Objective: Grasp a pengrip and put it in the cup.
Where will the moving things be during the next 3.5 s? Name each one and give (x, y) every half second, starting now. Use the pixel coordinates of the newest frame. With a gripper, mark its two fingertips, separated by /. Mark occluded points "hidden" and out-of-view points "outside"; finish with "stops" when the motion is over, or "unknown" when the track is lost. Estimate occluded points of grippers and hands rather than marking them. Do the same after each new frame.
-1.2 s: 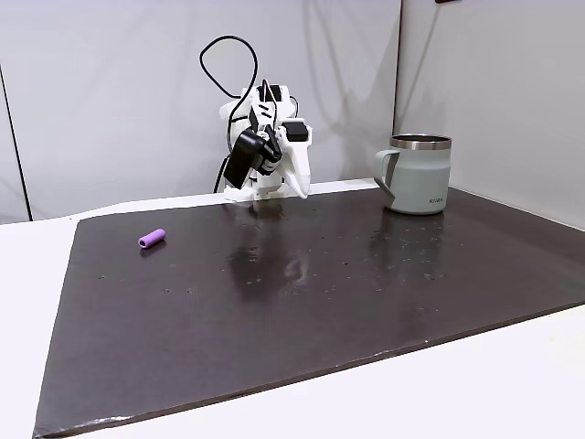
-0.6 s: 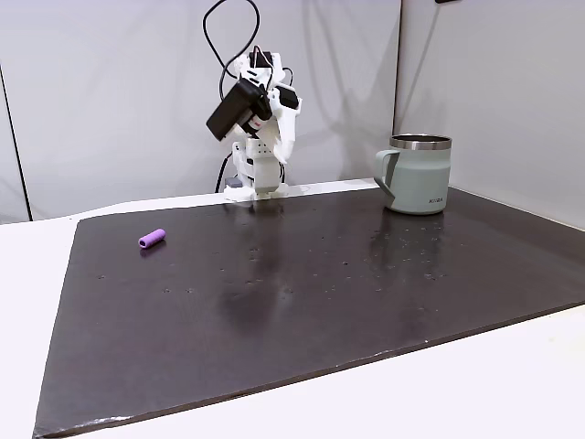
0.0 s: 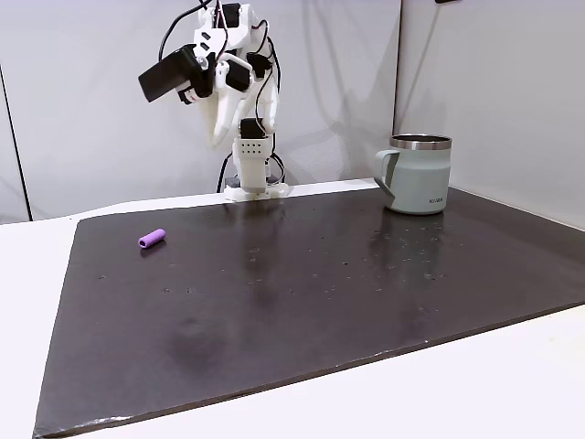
purple pen grip: (152, 239) (152, 239) (152, 239) (152, 239) (161, 231) (184, 210) (273, 164) (365, 131)
white robot gripper: (210, 145)/(215, 145) (183, 177)/(197, 180) (155, 210)/(180, 215) (144, 229)/(172, 235) (150, 231)/(175, 236) (179, 211)/(191, 214) (271, 164)/(278, 166) (363, 131)/(370, 132)

